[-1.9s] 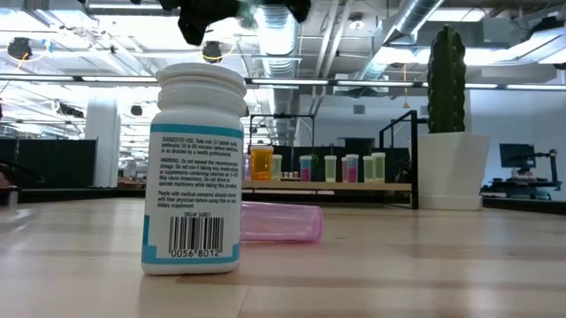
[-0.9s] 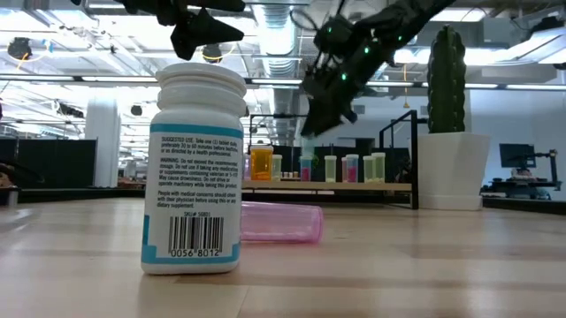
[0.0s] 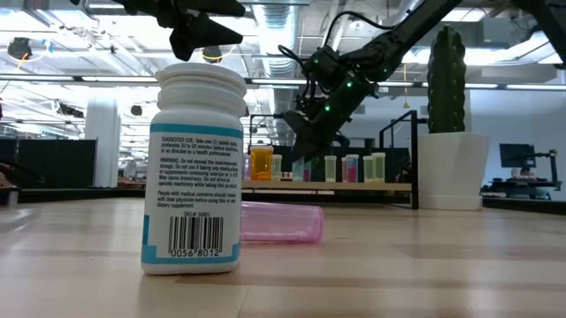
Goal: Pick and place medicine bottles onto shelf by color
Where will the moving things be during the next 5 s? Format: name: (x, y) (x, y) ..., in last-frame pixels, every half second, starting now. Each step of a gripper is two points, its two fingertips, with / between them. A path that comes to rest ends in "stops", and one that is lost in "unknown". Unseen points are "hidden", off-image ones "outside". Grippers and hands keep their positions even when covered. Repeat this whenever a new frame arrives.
blue Tums bottle: hidden hidden hidden hidden hidden hidden hidden hidden hidden (116, 157) (145, 160)
robot's left gripper: (242, 40)/(244, 16) (242, 37)/(243, 10) (159, 78)/(154, 29) outside outside outside outside outside outside (53, 175)/(21, 175) (189, 154)/(191, 150)
robot's right gripper: (290, 159)/(299, 161) (294, 136)/(307, 140) (314, 100)/(323, 107) (311, 101)/(318, 109) stops

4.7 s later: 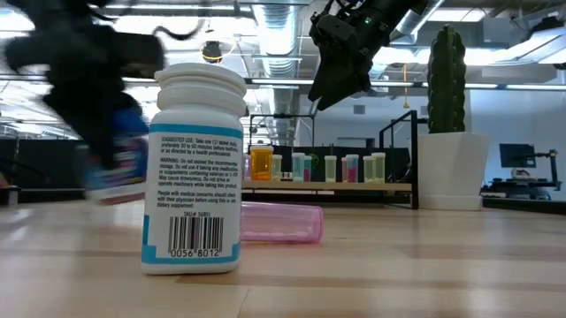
blue Tums bottle: (116, 157) (164, 162) (213, 167) (236, 170) (242, 172) (247, 174) (251, 175) (255, 175) stops
robot's left gripper: (123, 169)/(113, 167) (200, 164)/(204, 160) (224, 181)/(231, 179) (228, 184)/(236, 183) (231, 185)/(240, 183) (239, 182)/(253, 177) (234, 143)/(244, 131) (171, 90)/(181, 75) (158, 71)/(168, 54) (155, 73)/(164, 56) (154, 74)/(163, 58)
robot's right gripper: (309, 99)/(319, 109) (309, 99)/(319, 109) (303, 94)/(313, 105) (288, 78)/(299, 91) (289, 79)/(300, 92) (298, 89)/(308, 101) (318, 96)/(326, 104) (272, 115)/(274, 115) (252, 138)/(250, 132) (248, 142)/(246, 138) (248, 171)/(246, 169)

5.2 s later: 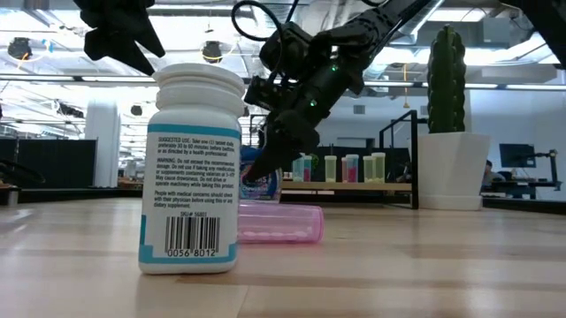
blue Tums bottle: (259, 175) (279, 157) (316, 149) (336, 150) (331, 159) stops
robot's left gripper: (153, 74)/(162, 58) (153, 75)/(162, 60) (153, 75)/(162, 61) (154, 74)/(164, 61) (154, 74)/(164, 61) (154, 74)/(164, 61) (154, 75)/(164, 62) (154, 75)/(163, 62) (153, 75)/(163, 62) (153, 75)/(163, 62) (155, 85)/(163, 73)
robot's right gripper: (249, 178)/(247, 175) (271, 157)/(270, 159) (315, 135)/(315, 141) (326, 153)/(339, 156) (320, 153)/(334, 155) (317, 157)/(331, 160) (313, 159)/(328, 162) (307, 150)/(324, 153) (312, 125)/(326, 125) (318, 103)/(324, 105) (322, 107)/(317, 117)

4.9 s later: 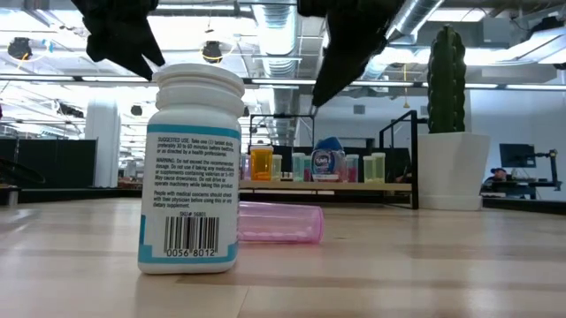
translucent pink pill vial: (269, 223) (269, 223) (269, 223) (269, 223) (269, 223) (267, 221) (270, 144) (270, 53) (260, 27) (258, 15) (263, 4)
robot's left gripper: (154, 80)/(162, 67) (152, 98)/(161, 87) (127, 71)/(132, 45) (108, 48)/(108, 13) (106, 46)/(106, 10) (109, 45)/(110, 10) (120, 42)/(122, 9) (176, 38)/(181, 19) (222, 24)/(228, 9) (246, 15)/(259, 2) (245, 1)/outside
robot's right gripper: (317, 99)/(318, 107) (300, 99)/(295, 122) (293, 25)/(295, 83) (283, 110)/(279, 150) (291, 231)/(282, 227) (295, 235)/(290, 231) (295, 157)/(291, 162) (285, 54)/(286, 62) (272, 34)/(273, 41) (258, 18)/(260, 22) outside/(277, 0)

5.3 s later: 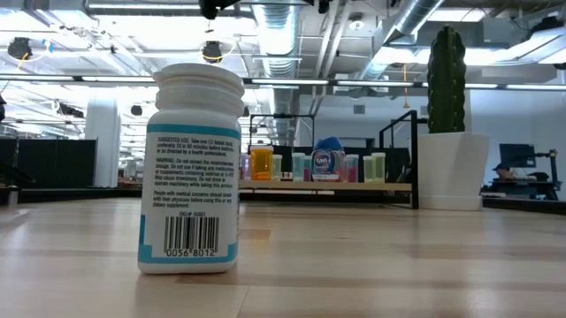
robot's left gripper: outside outside outside outside outside outside outside (308, 30)/(309, 25) stops
robot's right gripper: outside outside outside outside outside outside outside outside/(295, 15) (291, 12)/(294, 34) (301, 28)/(302, 39) (301, 21)/(302, 40)

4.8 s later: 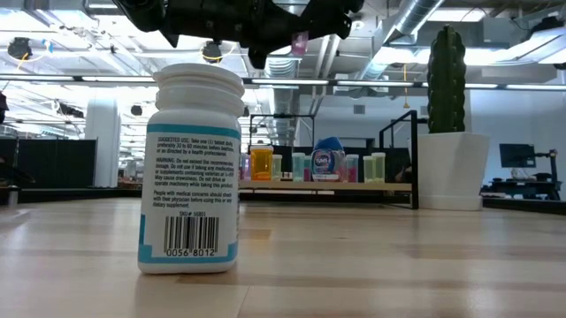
translucent pink pill vial: (301, 34) (300, 39) (301, 37) (301, 39) (309, 50) (337, 94) (318, 131) (296, 158) (296, 160) (296, 163) (296, 165)
robot's left gripper: (309, 35)/(310, 29) (309, 39)/(309, 33) (309, 34)/(310, 29) (309, 35)/(310, 29) (308, 43)/(311, 28) (299, 65)/(307, 49) (288, 90)/(297, 78) (286, 94)/(296, 81) (275, 102)/(282, 86) (250, 101)/(256, 84) (220, 113)/(227, 89)
robot's right gripper: (301, 22)/(302, 40) (295, 17)/(297, 32) (296, 19)/(297, 30) (297, 20)/(297, 29) (304, 38)/(305, 45) (332, 81)/(334, 87) (312, 112)/(316, 117) (290, 142)/(297, 145) (288, 152)/(295, 154) (284, 145)/(296, 149) (304, 106)/(314, 115)

